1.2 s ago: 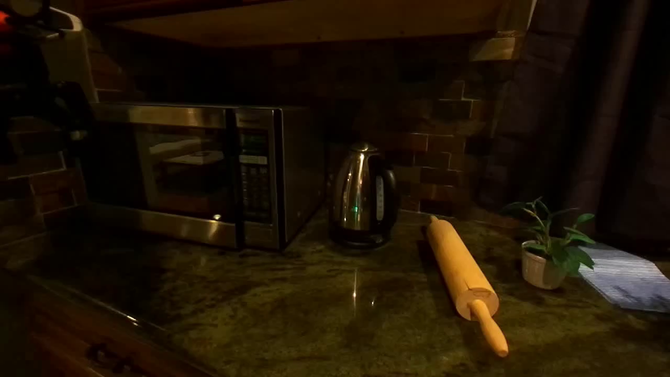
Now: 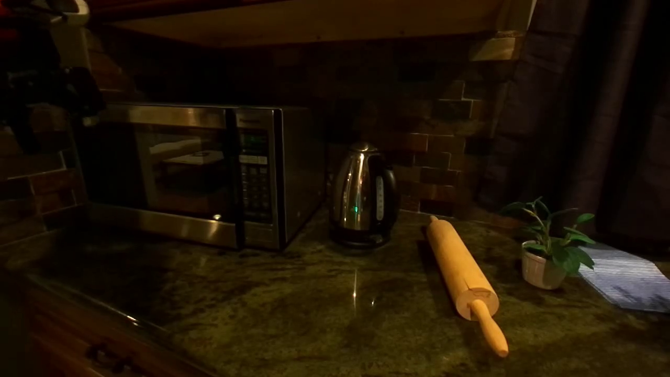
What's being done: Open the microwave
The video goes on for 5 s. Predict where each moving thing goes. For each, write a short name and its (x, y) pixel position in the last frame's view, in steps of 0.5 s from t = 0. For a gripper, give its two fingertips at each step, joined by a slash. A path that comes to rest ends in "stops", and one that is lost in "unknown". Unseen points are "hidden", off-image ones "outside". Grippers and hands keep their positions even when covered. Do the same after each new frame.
black and steel microwave door: (154, 173) (154, 173) (154, 173) (154, 173) (154, 173) (154, 173) (152, 173) (140, 177) (126, 181) (94, 187) (63, 194)
black robot gripper: (88, 127)/(30, 151) (109, 114)/(75, 126) (131, 103)/(116, 104) (154, 103)/(140, 104) (176, 103)/(162, 105) (189, 104)/(176, 106) (193, 106)/(181, 108) (176, 105)/(165, 107) (158, 104)/(149, 107) (137, 109)/(125, 113) (115, 115)/(102, 118)

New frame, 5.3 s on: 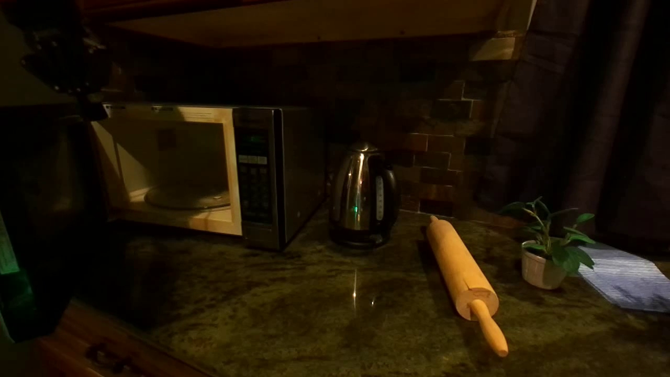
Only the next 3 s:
black and steel microwave door: (46, 197) (32, 199) (22, 197) (16, 195) stops
black robot gripper: (104, 117)/(89, 120) (43, 117)/(26, 121) outside outside outside (24, 115)/(5, 120) (52, 112)/(25, 118)

